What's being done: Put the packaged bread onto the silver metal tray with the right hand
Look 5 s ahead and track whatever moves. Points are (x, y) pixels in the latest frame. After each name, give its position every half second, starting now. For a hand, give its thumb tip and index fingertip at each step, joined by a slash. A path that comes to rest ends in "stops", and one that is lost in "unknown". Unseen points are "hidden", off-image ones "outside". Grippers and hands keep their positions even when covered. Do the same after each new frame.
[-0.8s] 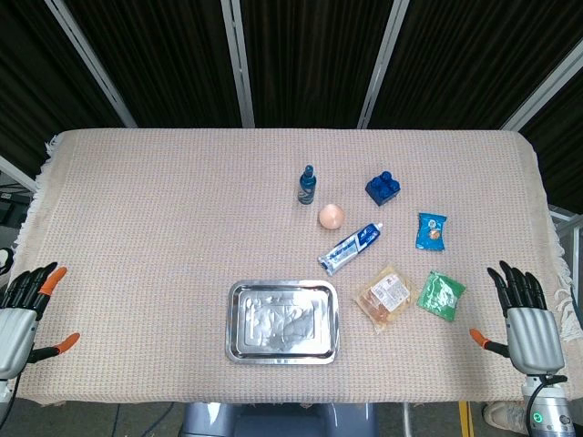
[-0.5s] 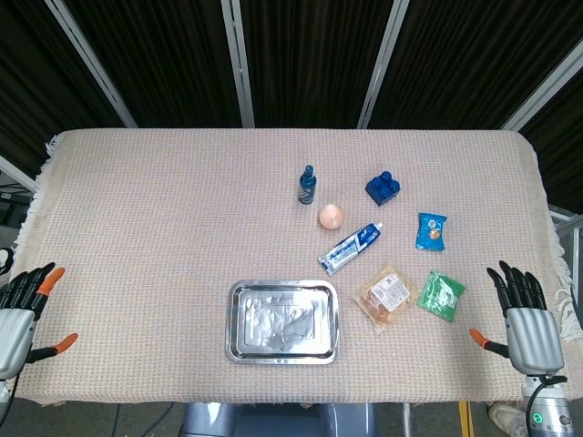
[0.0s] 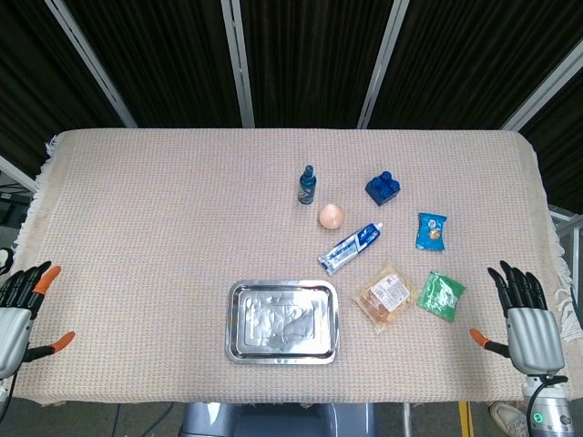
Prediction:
packaged bread: (385, 298) (385, 298) (385, 298) (385, 298) (385, 298) (386, 301) (375, 309) (328, 319) (283, 323) (267, 320) (268, 320)
right robot hand: (471, 330)/(488, 269) (457, 330)/(470, 268) (428, 328)/(430, 265) (388, 325)/(374, 264) (375, 326)/(357, 273) (375, 325)/(363, 285) (363, 327)/(355, 296) (317, 337)/(306, 305) (282, 344)/(257, 305) (287, 335)/(251, 282) (302, 318)/(271, 262)

